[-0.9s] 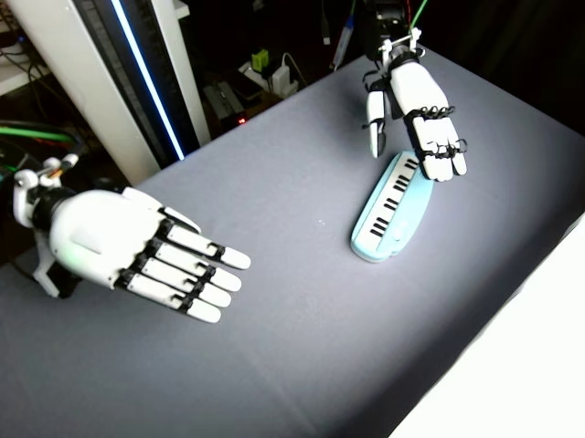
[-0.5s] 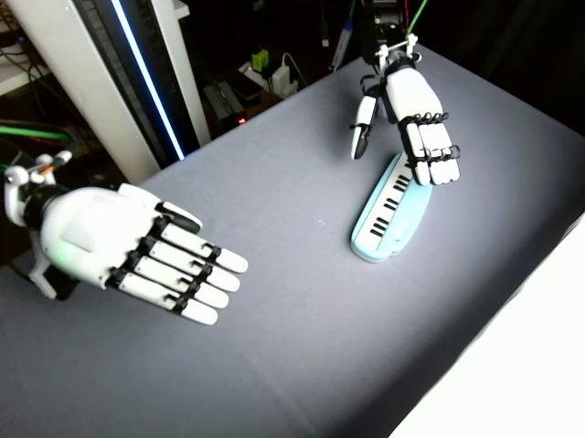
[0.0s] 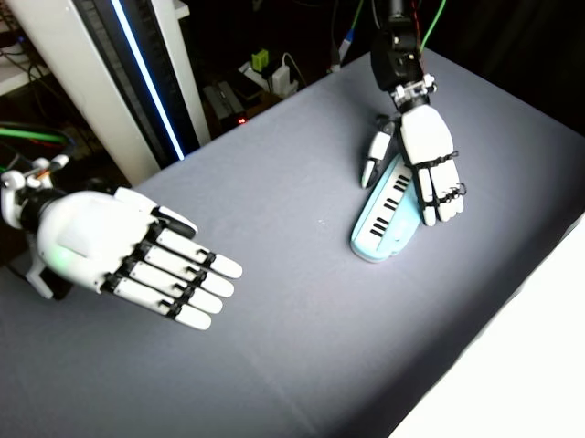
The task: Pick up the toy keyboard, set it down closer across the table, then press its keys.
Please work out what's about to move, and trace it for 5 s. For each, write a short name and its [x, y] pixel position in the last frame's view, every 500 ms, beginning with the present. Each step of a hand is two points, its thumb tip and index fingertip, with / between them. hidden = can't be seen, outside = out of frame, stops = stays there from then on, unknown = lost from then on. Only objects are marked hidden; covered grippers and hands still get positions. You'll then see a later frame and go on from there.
light blue toy keyboard: [393, 206] [396, 207] [373, 200] [336, 211] [278, 249] [271, 259] stops
left robot hand: [196, 233]/[239, 272] [197, 229]/[240, 269] [194, 227]/[238, 267] [193, 213]/[235, 251] [192, 182]/[234, 216] [189, 174]/[234, 202] [209, 195]/[260, 225] [229, 224]/[272, 253] [227, 209]/[281, 236] [215, 201]/[266, 235] [199, 175]/[246, 196]
right robot hand: [365, 186]/[431, 224] [371, 190]/[440, 227] [353, 181]/[409, 220] [323, 187]/[364, 231] [275, 216]/[294, 270] [279, 198]/[315, 255] [333, 164]/[381, 200] [373, 144]/[427, 160] [369, 141]/[427, 156] [375, 138]/[432, 150] [377, 109]/[447, 105]

